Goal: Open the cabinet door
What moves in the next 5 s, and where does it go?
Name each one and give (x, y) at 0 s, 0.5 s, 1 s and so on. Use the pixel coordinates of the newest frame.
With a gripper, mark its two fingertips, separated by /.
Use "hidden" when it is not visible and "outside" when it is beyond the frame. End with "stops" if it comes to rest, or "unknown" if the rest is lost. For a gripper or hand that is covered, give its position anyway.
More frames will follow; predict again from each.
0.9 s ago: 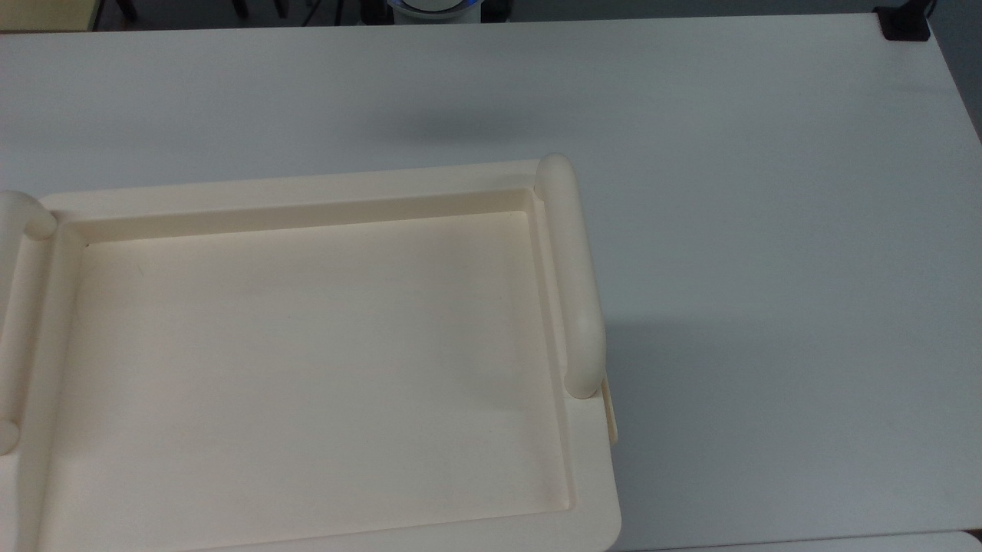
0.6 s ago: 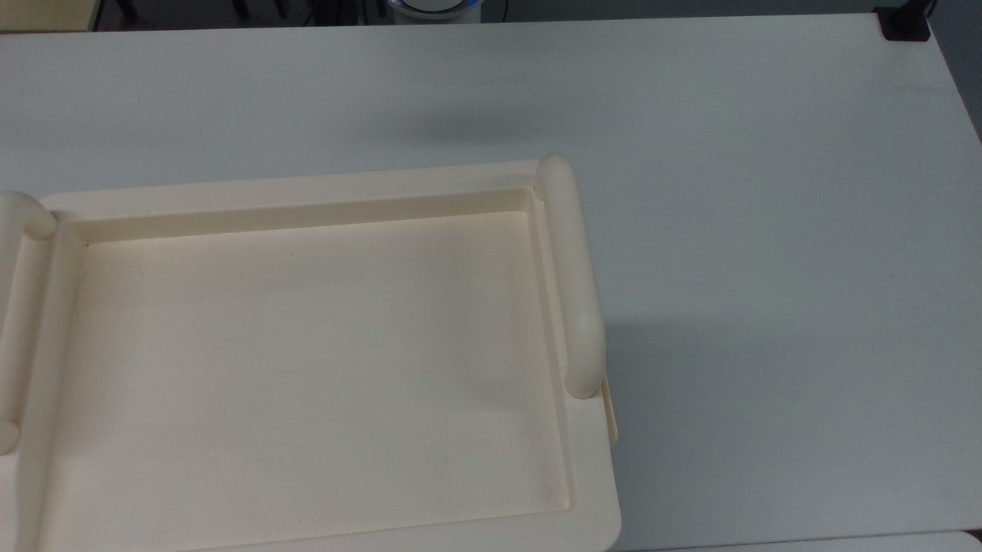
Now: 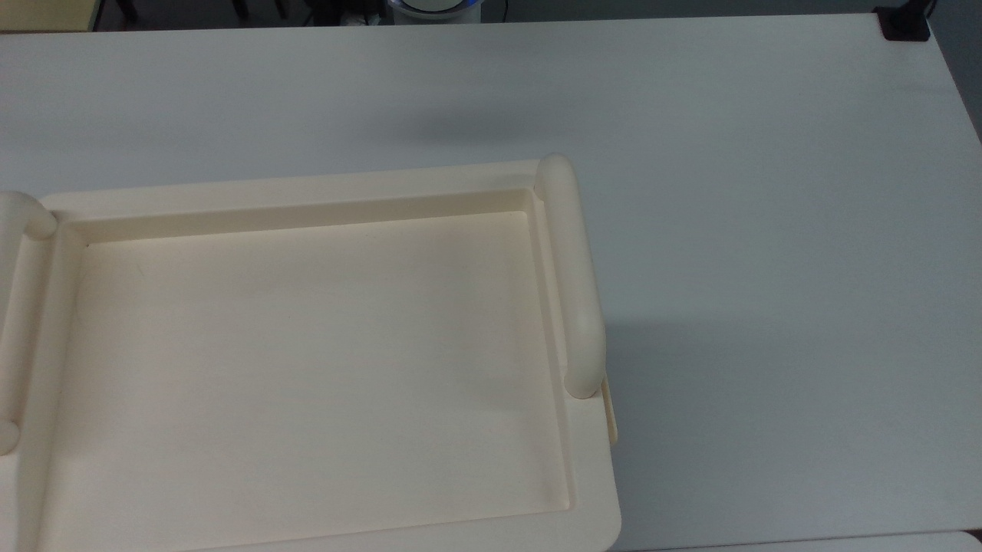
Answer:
gripper: (293, 11)/(383, 10) (296, 13)/(385, 11) (284, 31)/(378, 29) (279, 49)/(380, 41) (337, 134)/(443, 119) (415, 176)/(479, 165) (457, 206)/(515, 195) (450, 214)/(506, 206) (457, 237)/(492, 233) (470, 236)/(486, 234) (466, 228)/(482, 226)

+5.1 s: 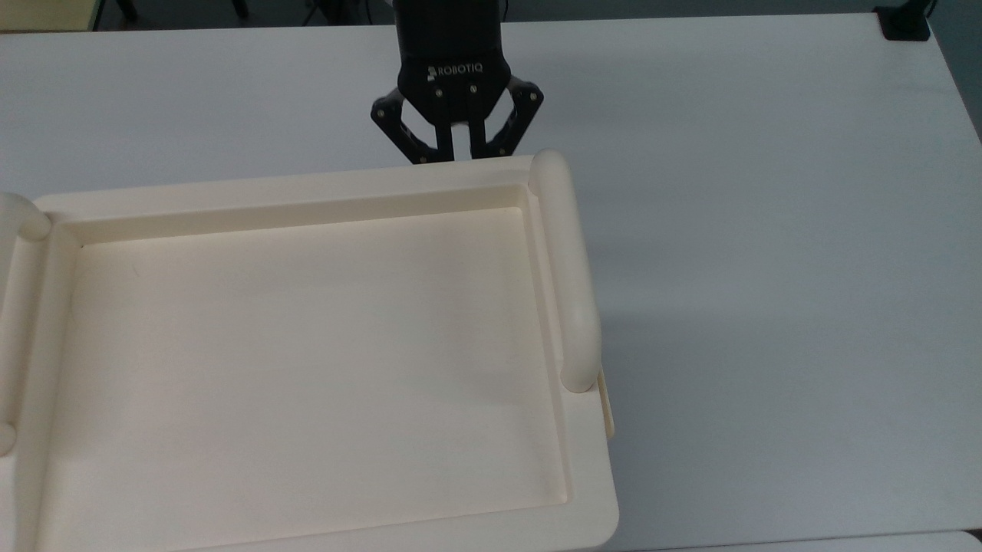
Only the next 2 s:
cream cabinet door: hidden (297, 219) (248, 167) (172, 132) (97, 134)
gripper: (462, 215)/(477, 213) (434, 160)/(449, 158) (264, 59)/(342, 57) outside/(183, 6) outside

